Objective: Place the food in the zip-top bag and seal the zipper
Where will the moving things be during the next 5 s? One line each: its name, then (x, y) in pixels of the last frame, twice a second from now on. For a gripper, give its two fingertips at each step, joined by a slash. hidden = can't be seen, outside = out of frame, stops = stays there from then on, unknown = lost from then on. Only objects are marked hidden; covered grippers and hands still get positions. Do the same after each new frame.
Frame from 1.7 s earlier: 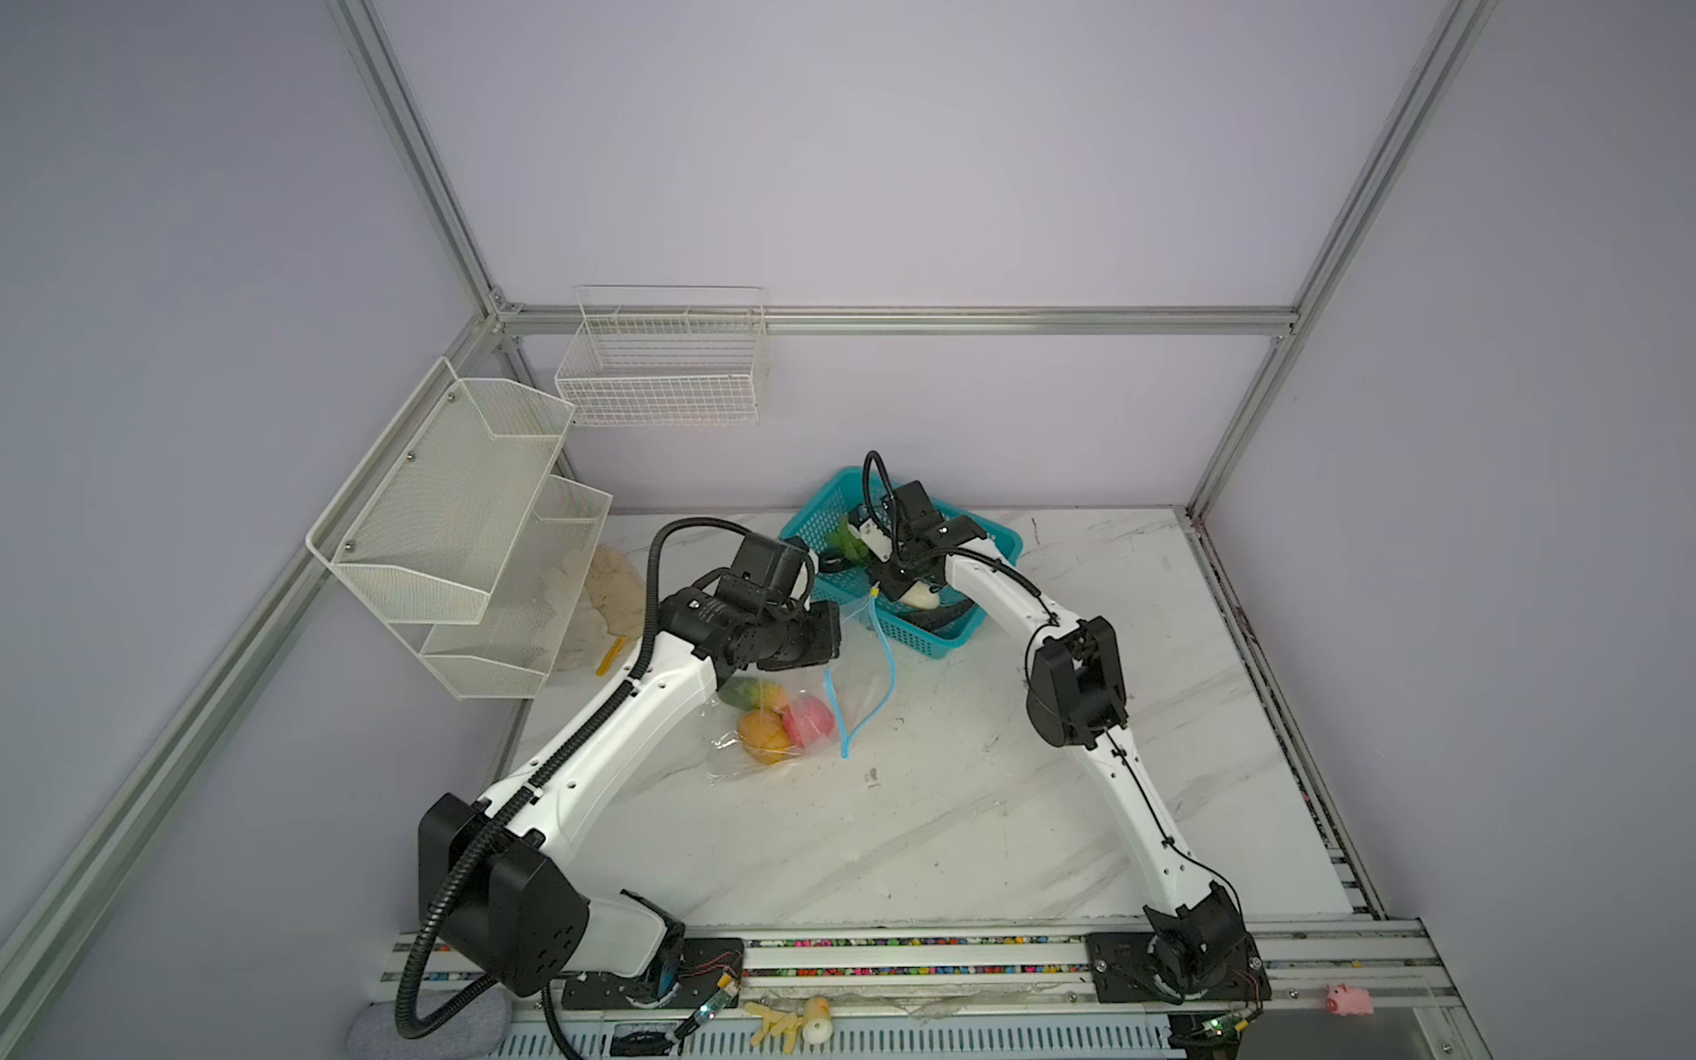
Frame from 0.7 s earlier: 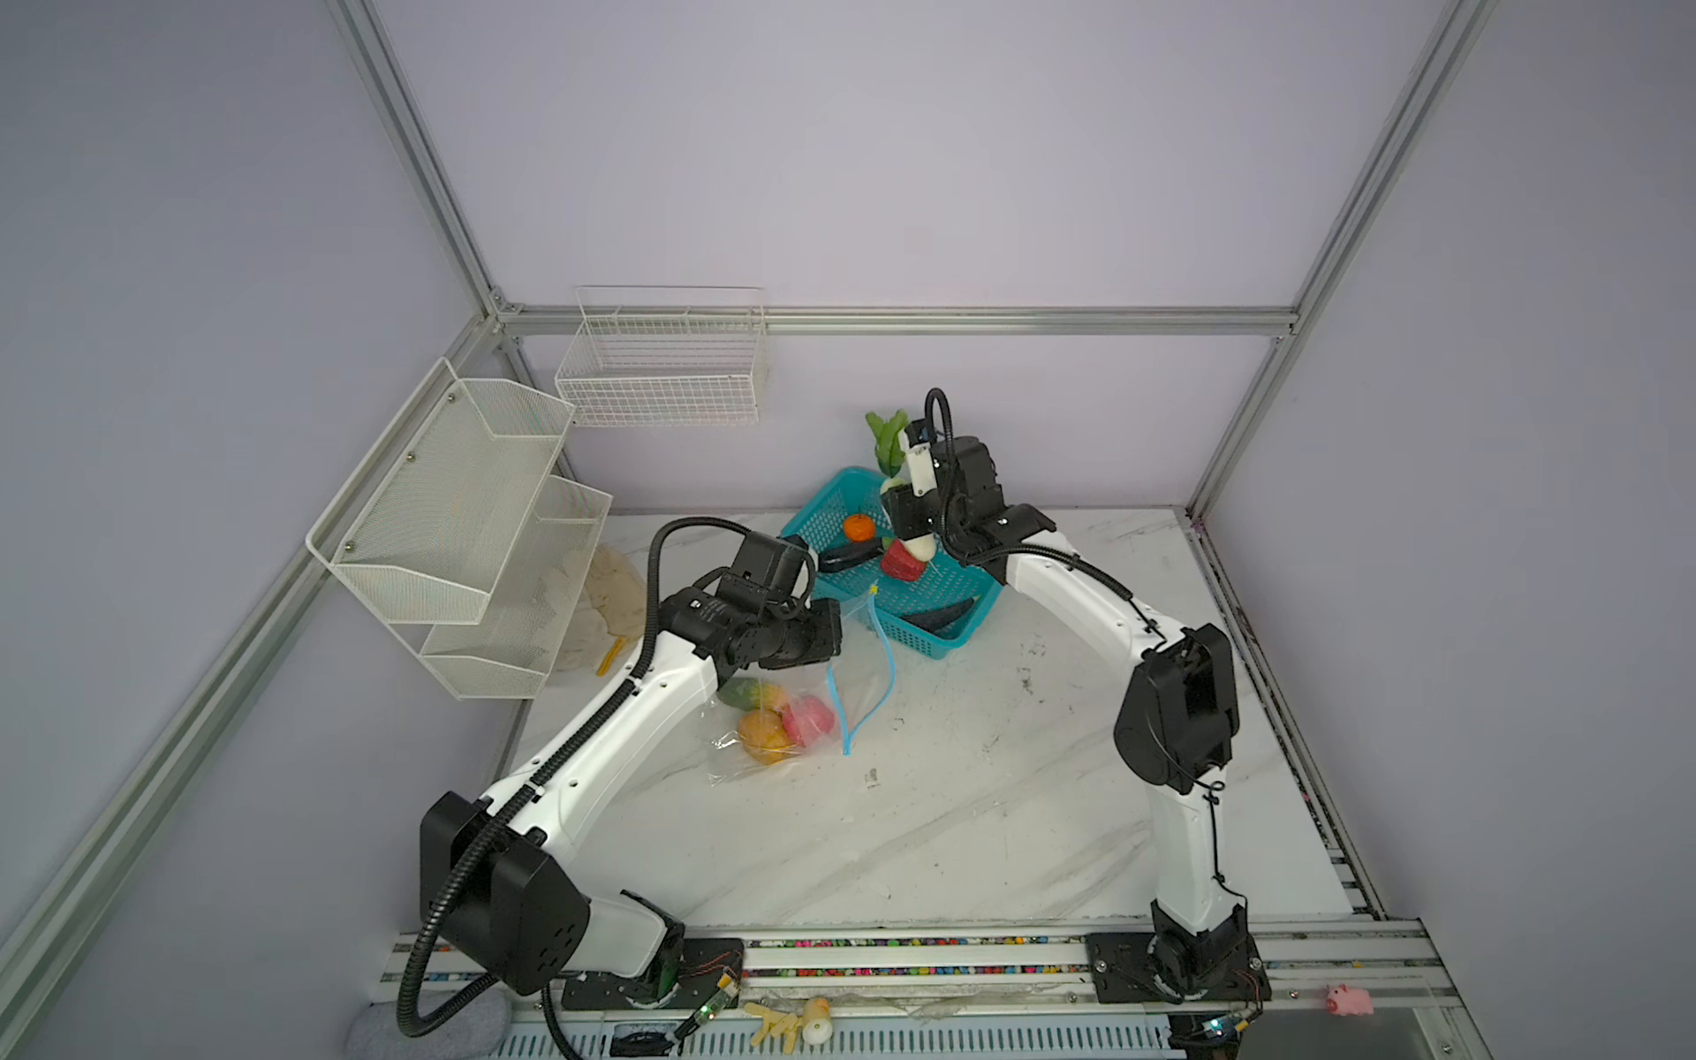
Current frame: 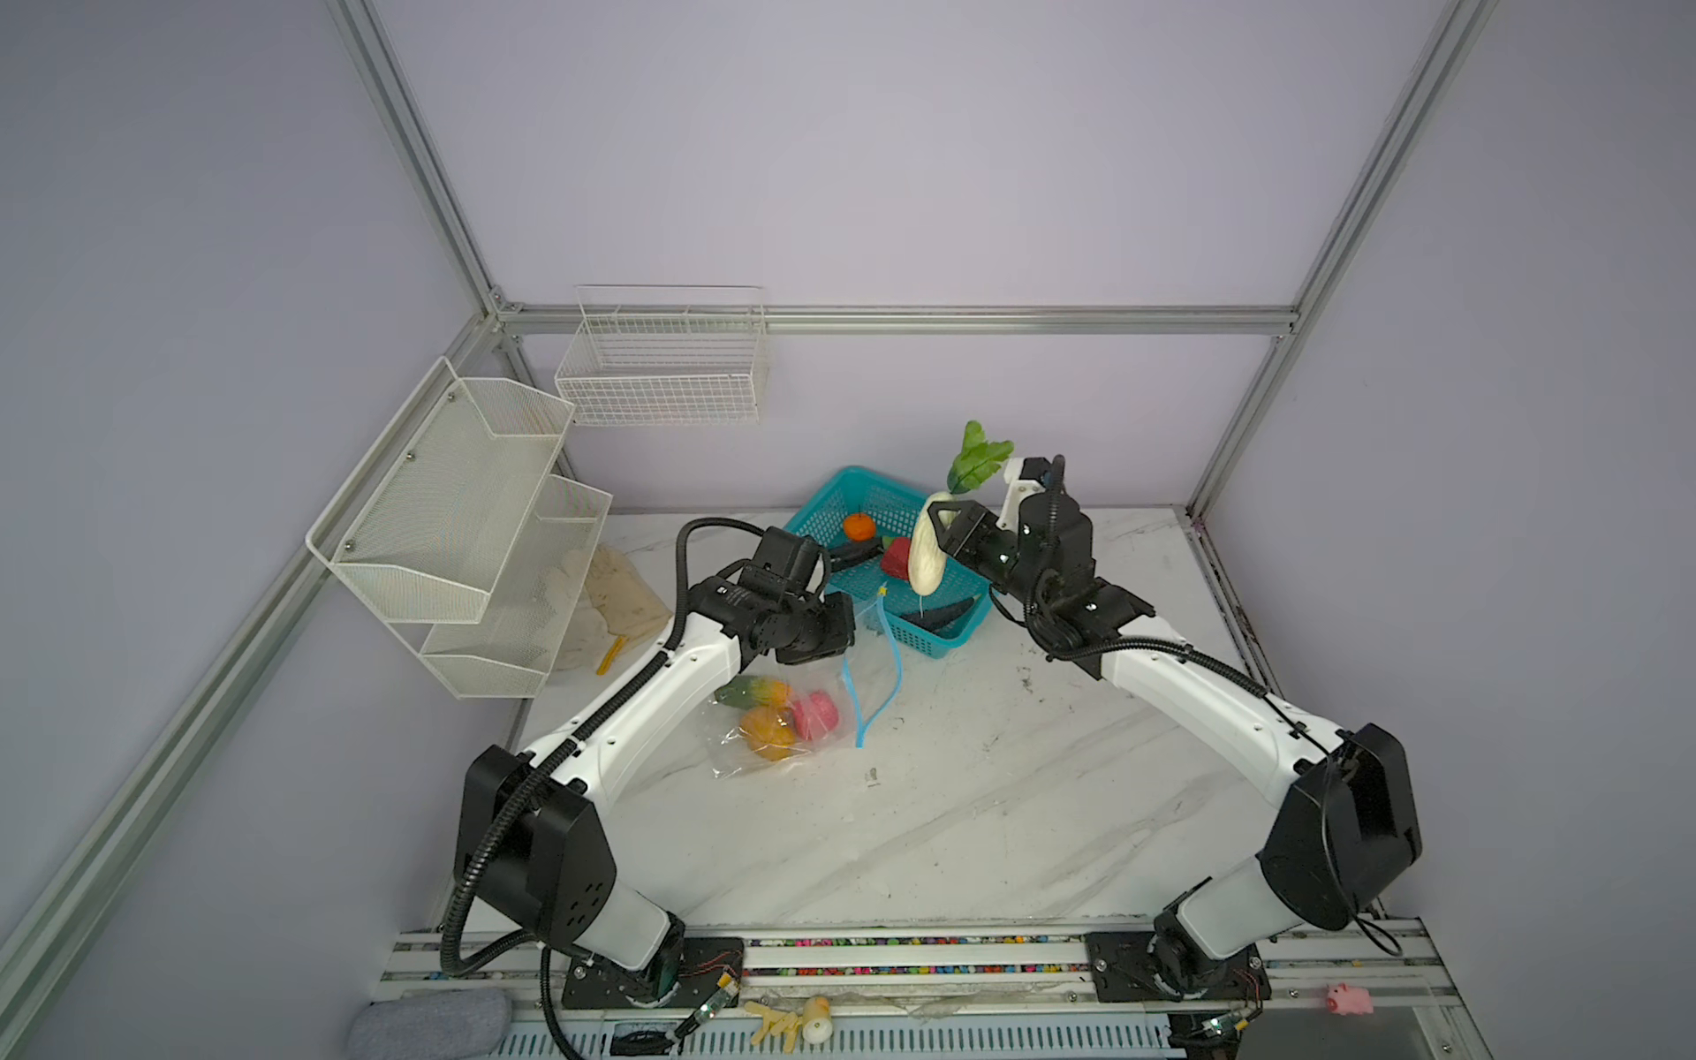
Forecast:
white radish with green leaves: (941, 522) (927, 543) (908, 563) (893, 580) (888, 592) (883, 606) (878, 620) (867, 640) (851, 659) stops
robot's left gripper: (852, 637)/(853, 637) (858, 629)/(859, 629) (858, 627)/(859, 627) (856, 625)/(857, 624) (853, 622)/(854, 622) (854, 617)/(854, 617) (854, 616)/(855, 616) (854, 613)/(855, 612) (851, 611)/(852, 611) (844, 604)/(845, 603) (830, 596)/(831, 595)
robot's right gripper: (932, 507)/(951, 520) (925, 531)/(940, 547) (904, 555)/(921, 570) (886, 570)/(904, 584) (878, 573)/(895, 587) (872, 585)/(889, 599) (870, 603)/(888, 617) (863, 611)/(886, 627) (854, 604)/(889, 625) (915, 573)/(944, 582) (886, 615)/(914, 620)

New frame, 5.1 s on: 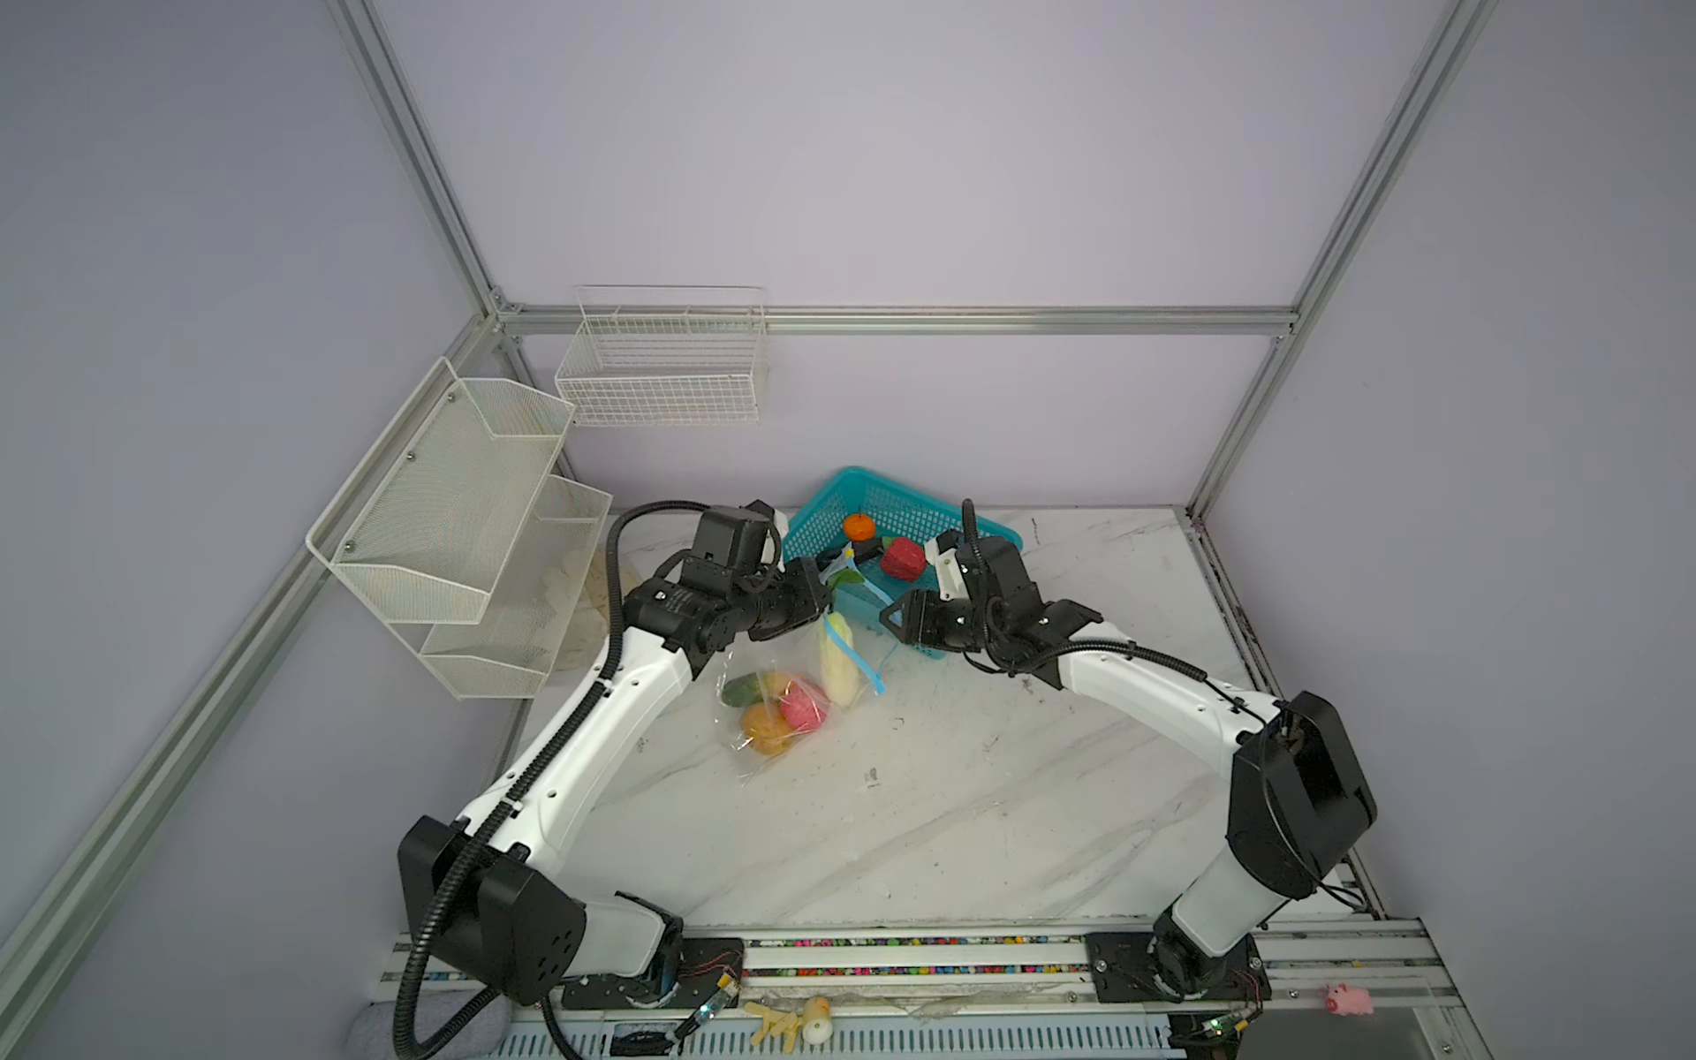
robot's left gripper: (829, 596)/(830, 595) (826, 599)/(827, 598) (815, 598)/(816, 598) (803, 583)/(804, 583) (785, 565)/(786, 564) (779, 564)/(780, 563) (798, 573)/(799, 572) (815, 581)/(816, 580) (818, 590)/(819, 590) stops
robot's right gripper: (883, 616)/(909, 621) (876, 618)/(885, 620) (872, 603)/(876, 603) (870, 585)/(871, 585) (861, 582)/(862, 583) (852, 589)/(853, 589) (858, 589)/(874, 593) (902, 554)/(930, 556) (927, 558)/(962, 557) (905, 556)/(945, 544) (890, 570)/(929, 548)

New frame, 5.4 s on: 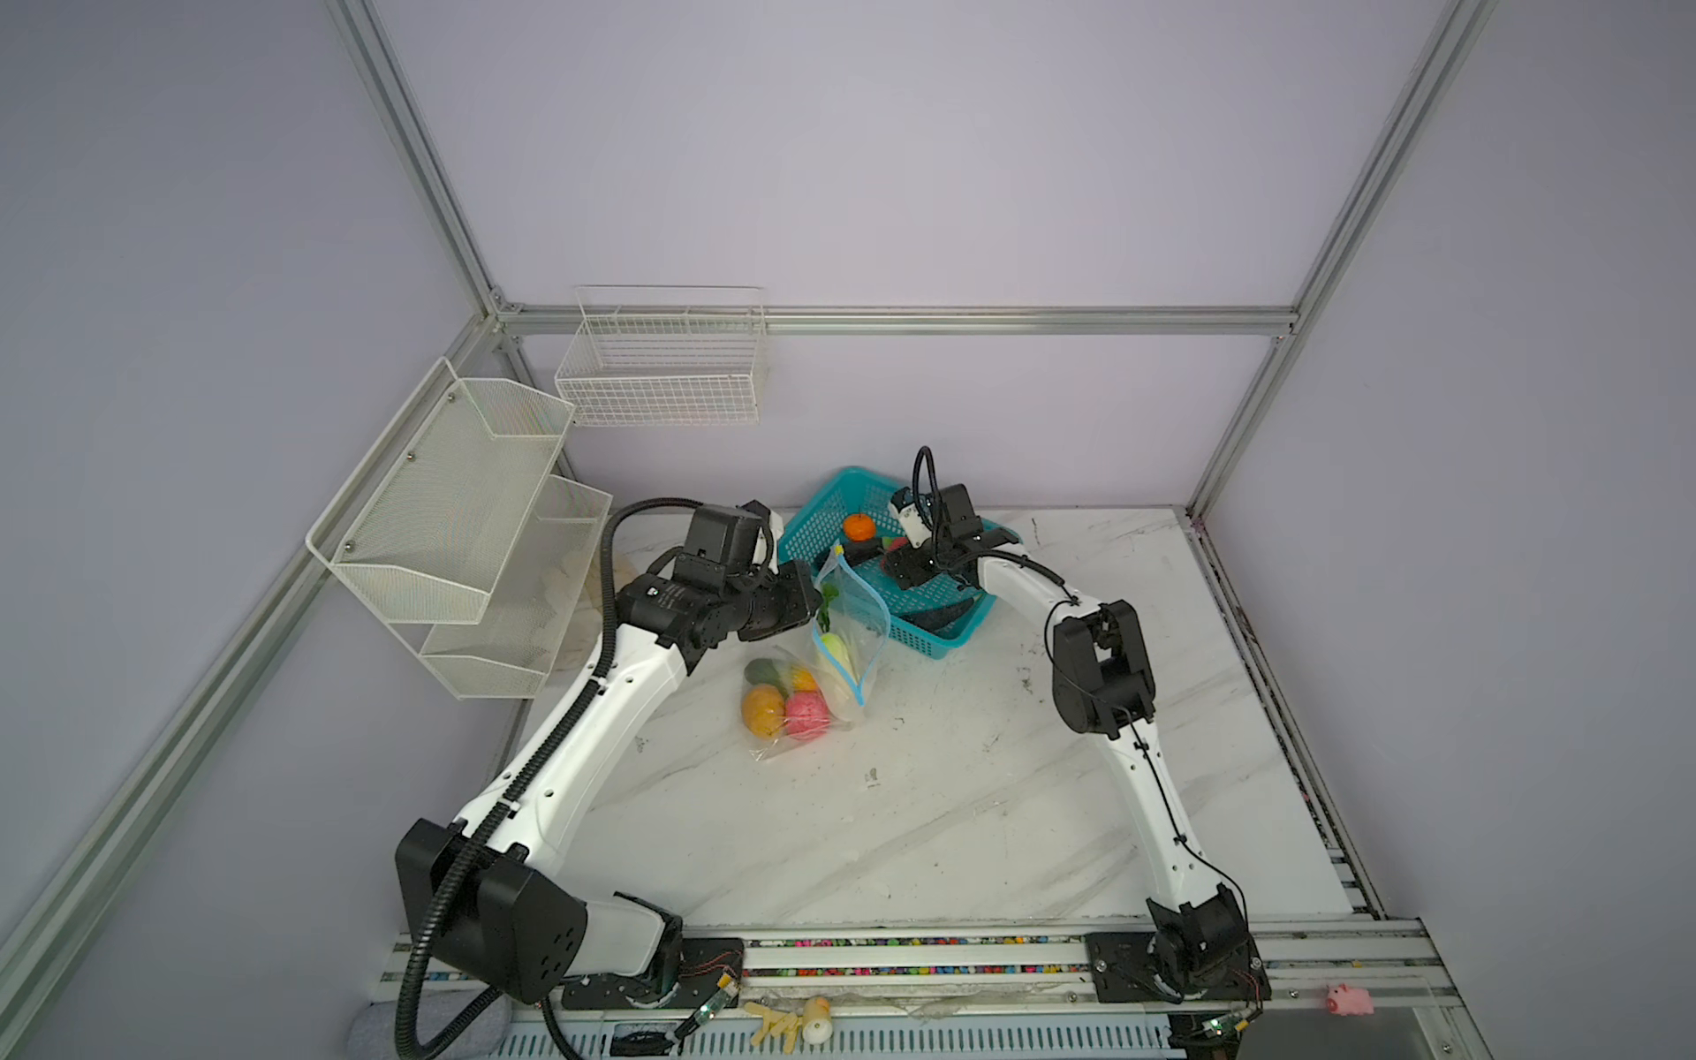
red pepper: (904, 559) (904, 559) (904, 559) (906, 559) (906, 559) (906, 559) (906, 559) (917, 559) (936, 551) (925, 563) (873, 595)
robot's right gripper: (885, 567)/(919, 547) (887, 564)/(914, 548) (894, 558)/(922, 547) (898, 550)/(935, 536) (888, 559)/(928, 542) (889, 556)/(916, 545) (890, 555)/(914, 546) (899, 552)/(923, 544) (919, 540)/(946, 534) (913, 554)/(942, 546) (859, 584)/(886, 574)

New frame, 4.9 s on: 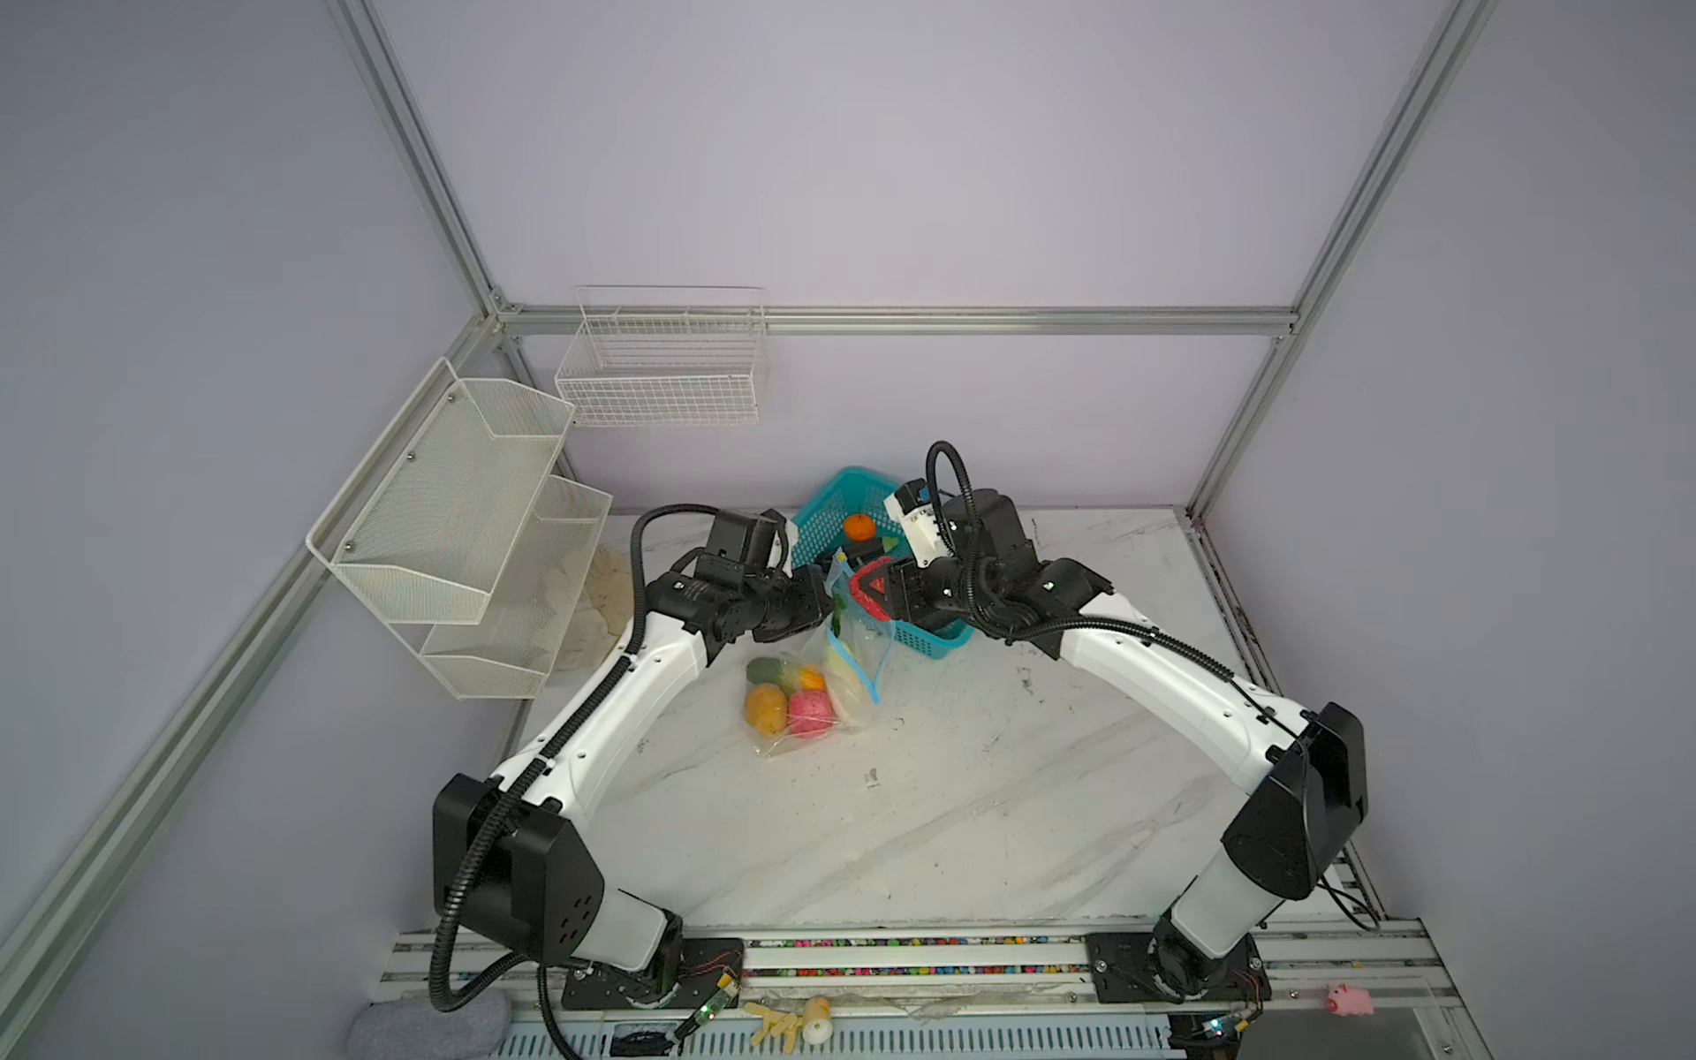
red pepper: (874, 588) (865, 620) (855, 652) (845, 684) stops
robot's right gripper: (865, 581)/(891, 570) (845, 605)/(870, 596) (836, 622)/(862, 611) (832, 625)/(864, 612) (846, 596)/(881, 582) (898, 569)/(932, 564) (901, 610)/(934, 608) (919, 623)/(953, 619) (927, 613)/(956, 596) (936, 638)/(958, 614) (935, 645)/(956, 620)

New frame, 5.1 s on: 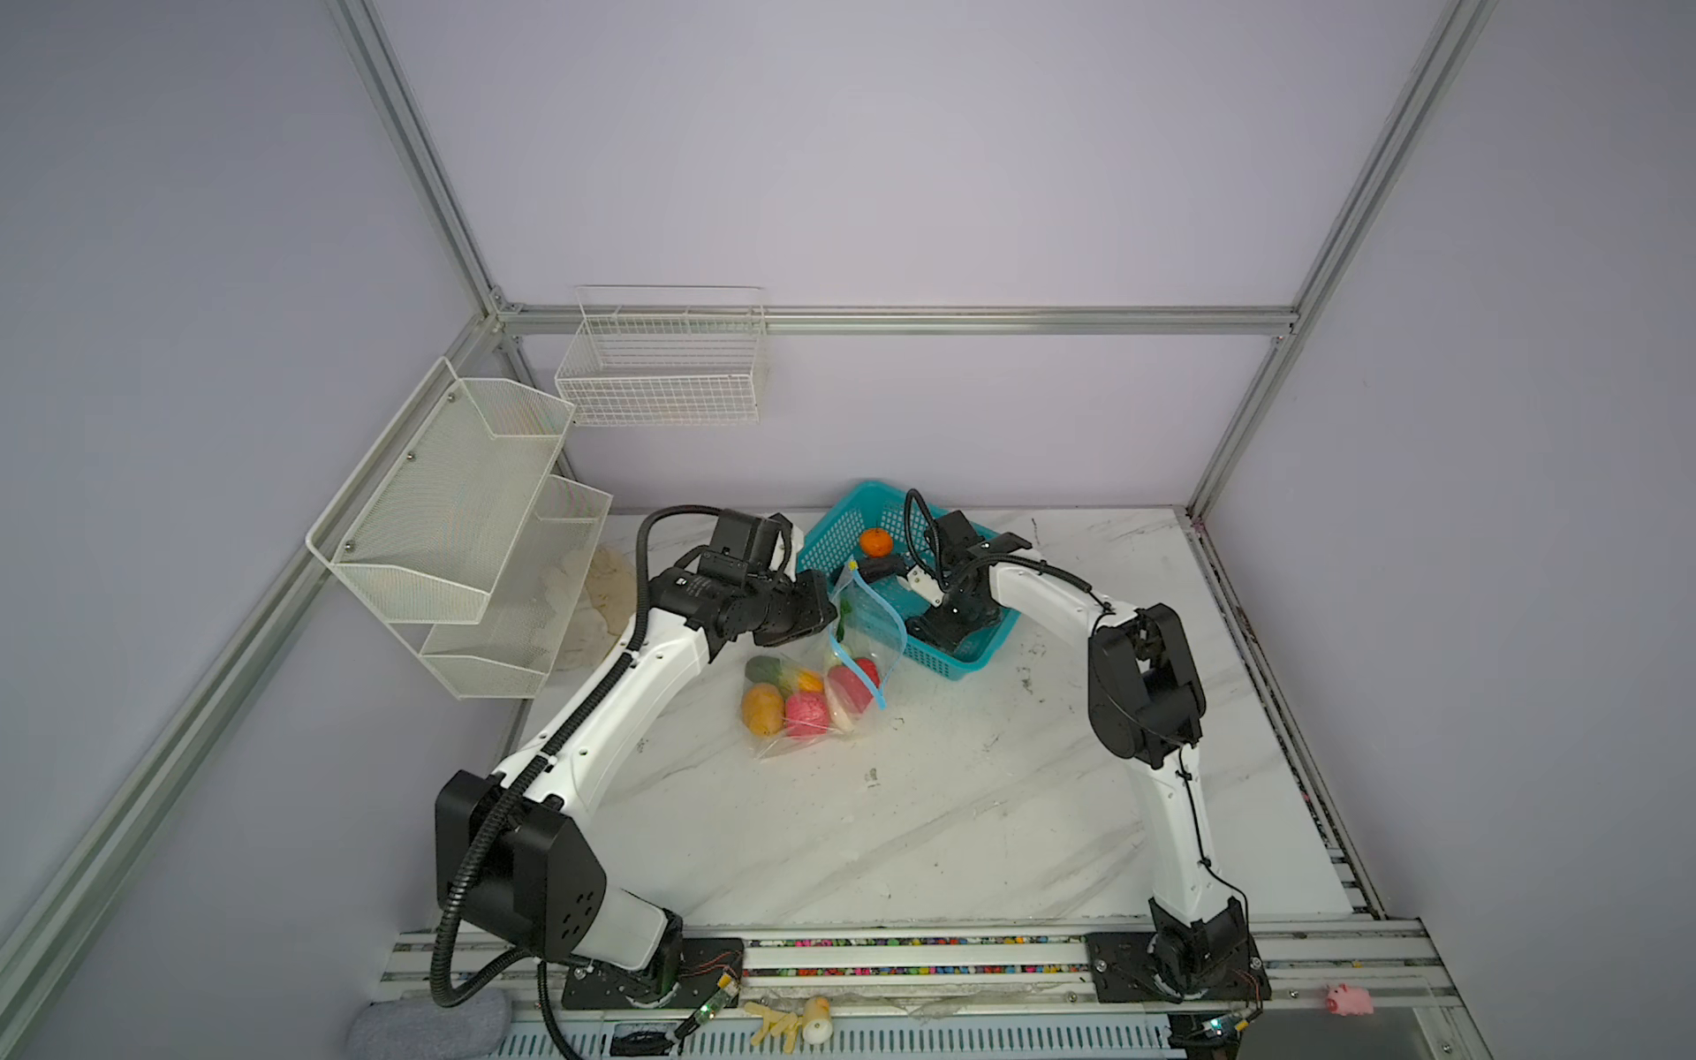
dark eggplant: (949, 628) (946, 623) (944, 618) (942, 613) (941, 606) (947, 590) (950, 585) (934, 615) (918, 645) (902, 659) (890, 656)
robot's right gripper: (934, 642)/(955, 617) (929, 634)/(949, 612) (915, 622)/(940, 597) (915, 612)/(932, 596) (918, 602)/(935, 590) (918, 581)/(936, 572) (936, 547)/(958, 541) (887, 597)/(907, 590) (879, 642)/(898, 635) (863, 640)/(882, 633) (851, 654)/(874, 645)

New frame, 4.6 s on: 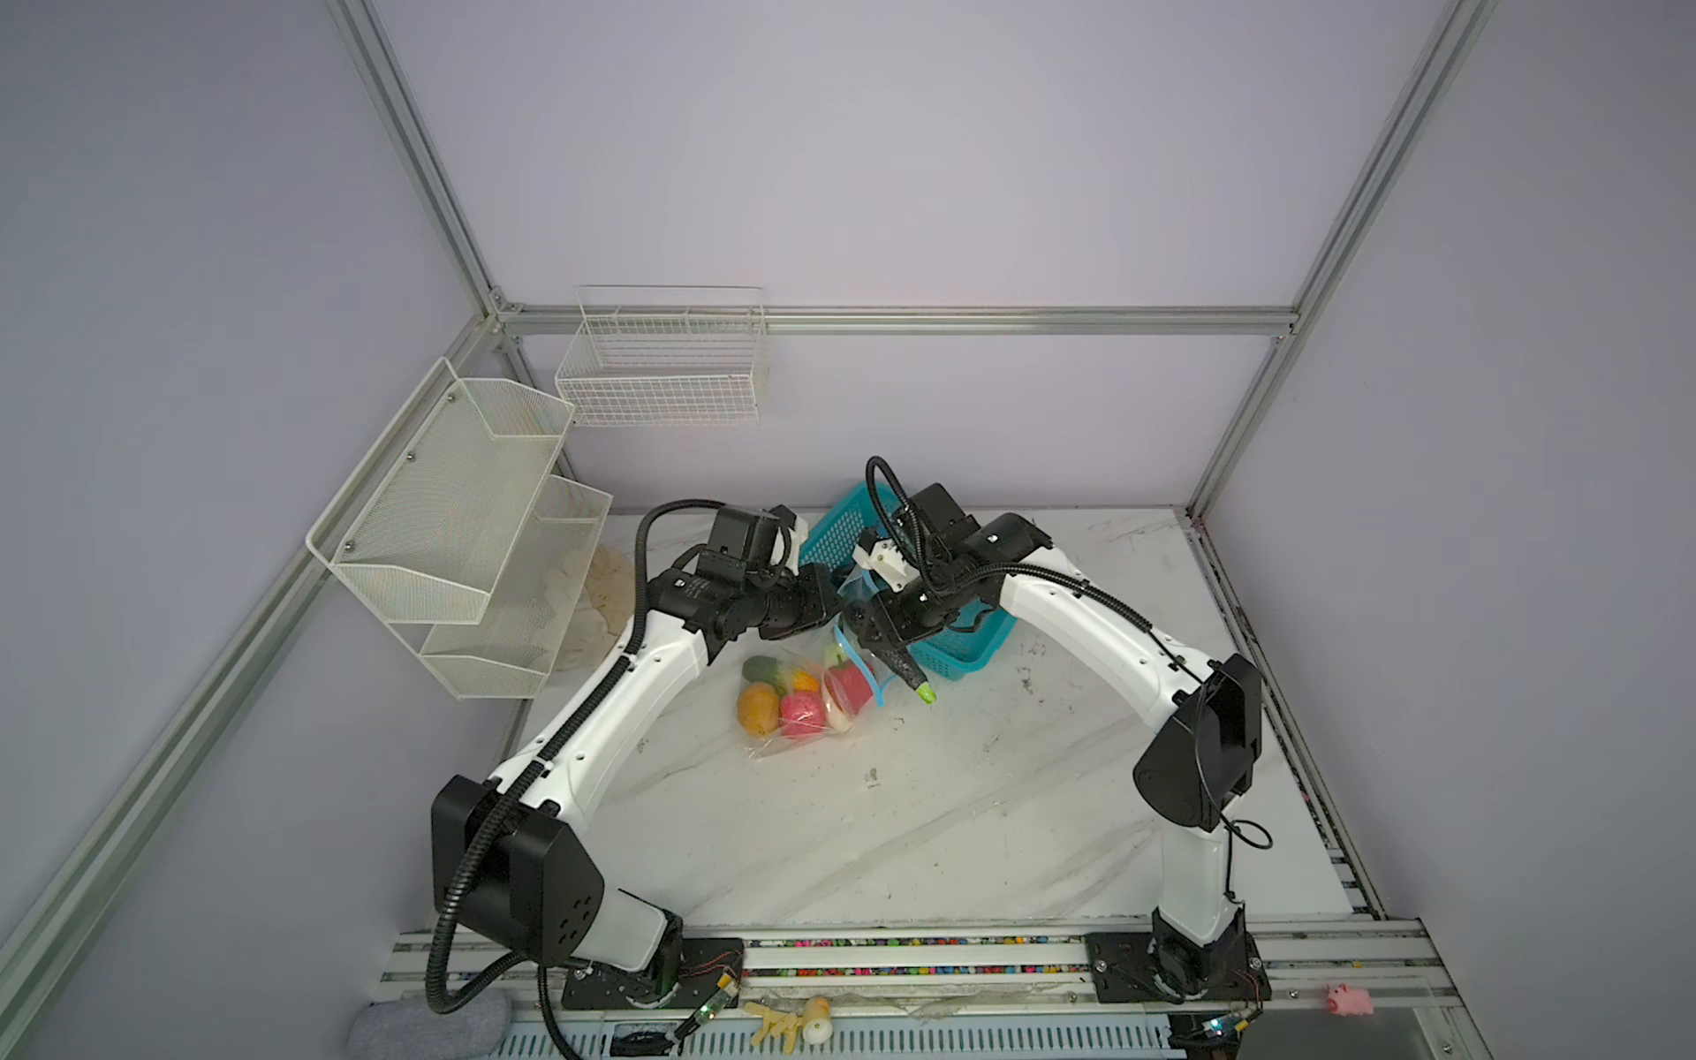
dark eggplant: (898, 660) (888, 655) (853, 660) (832, 660) stops
robot's right gripper: (861, 643)/(881, 636) (851, 654)/(874, 644) (849, 636)/(873, 626) (885, 554)/(910, 547) (900, 552)/(928, 545) (869, 563)/(899, 553) (856, 557)/(890, 546) (857, 563)/(893, 551) (861, 573)/(897, 559) (872, 588)/(907, 573) (874, 587)/(908, 572)

